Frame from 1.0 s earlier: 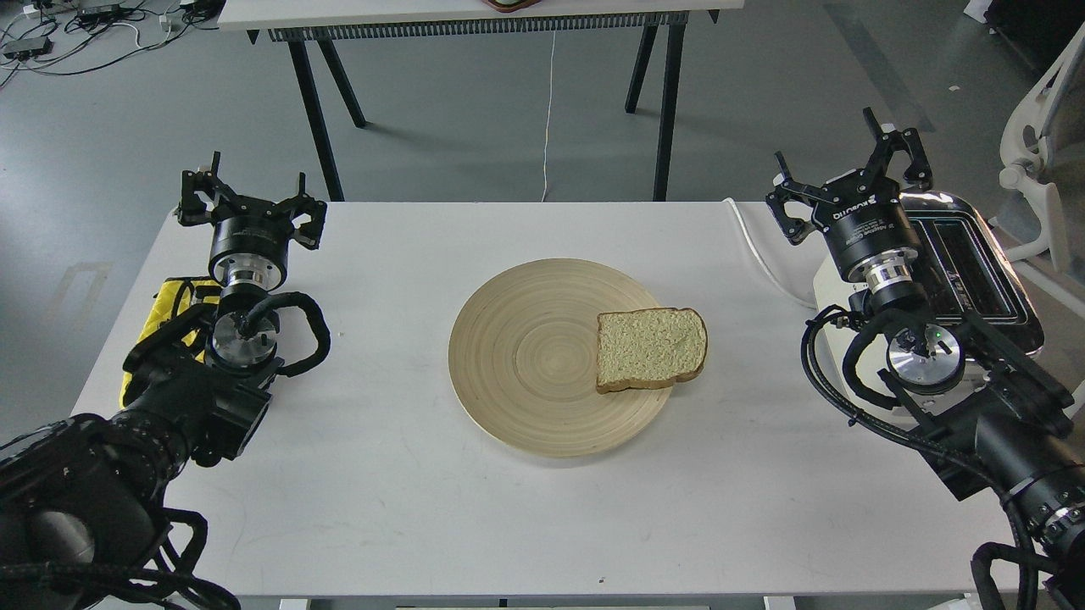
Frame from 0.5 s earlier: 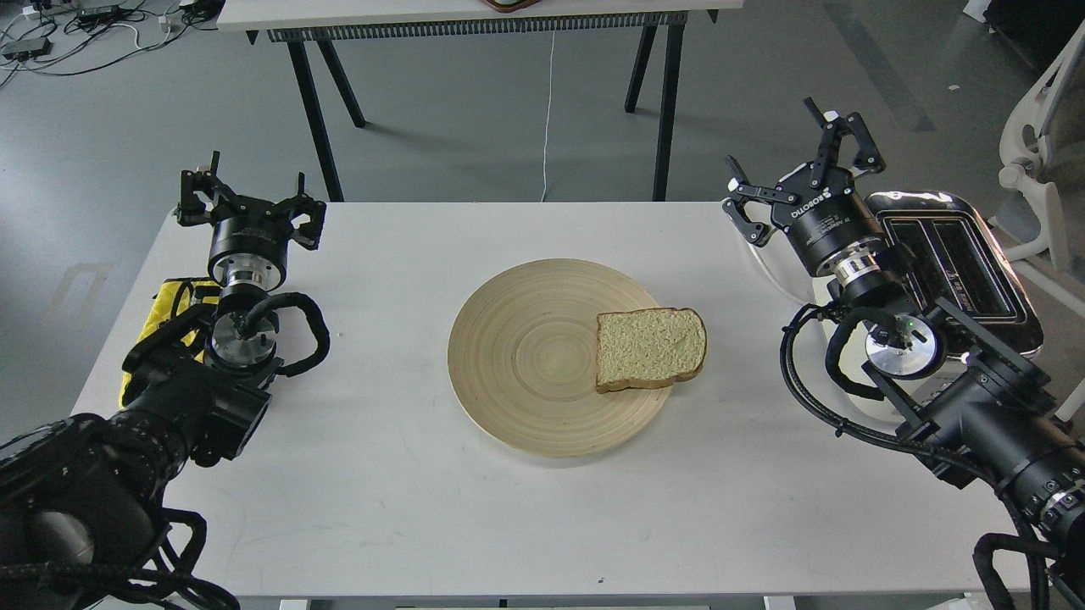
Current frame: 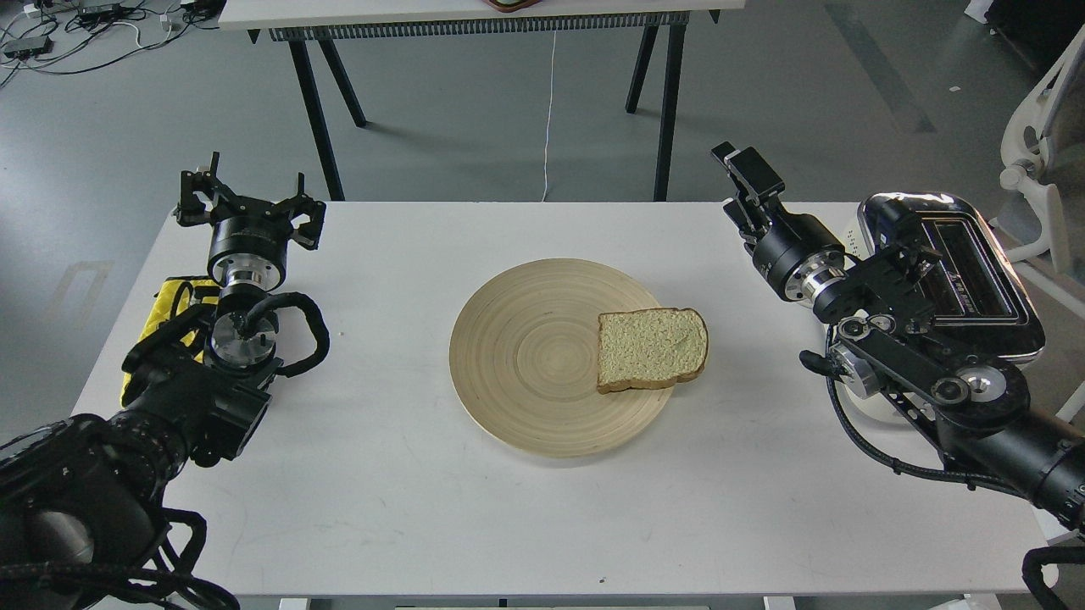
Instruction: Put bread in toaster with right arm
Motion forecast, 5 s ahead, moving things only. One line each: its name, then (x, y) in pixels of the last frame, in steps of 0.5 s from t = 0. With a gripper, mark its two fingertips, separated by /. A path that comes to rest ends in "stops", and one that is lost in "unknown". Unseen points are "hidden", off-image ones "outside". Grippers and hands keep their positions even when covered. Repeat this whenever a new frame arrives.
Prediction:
slice of bread: (651, 349) (651, 349) (651, 343) (651, 336) (772, 176) (1006, 118) (999, 216) (985, 219) (980, 224) (958, 239) (937, 247)
robot's right gripper: (725, 154)/(737, 203) (708, 287)/(731, 326) (675, 327)/(687, 344) (693, 317)/(693, 317) (850, 111)/(850, 111) (1069, 86)/(1070, 86) (1049, 172)/(1050, 173) (1040, 176)/(1041, 176) (1030, 181)/(1030, 181) (990, 207)/(993, 208) (950, 191)/(997, 212)

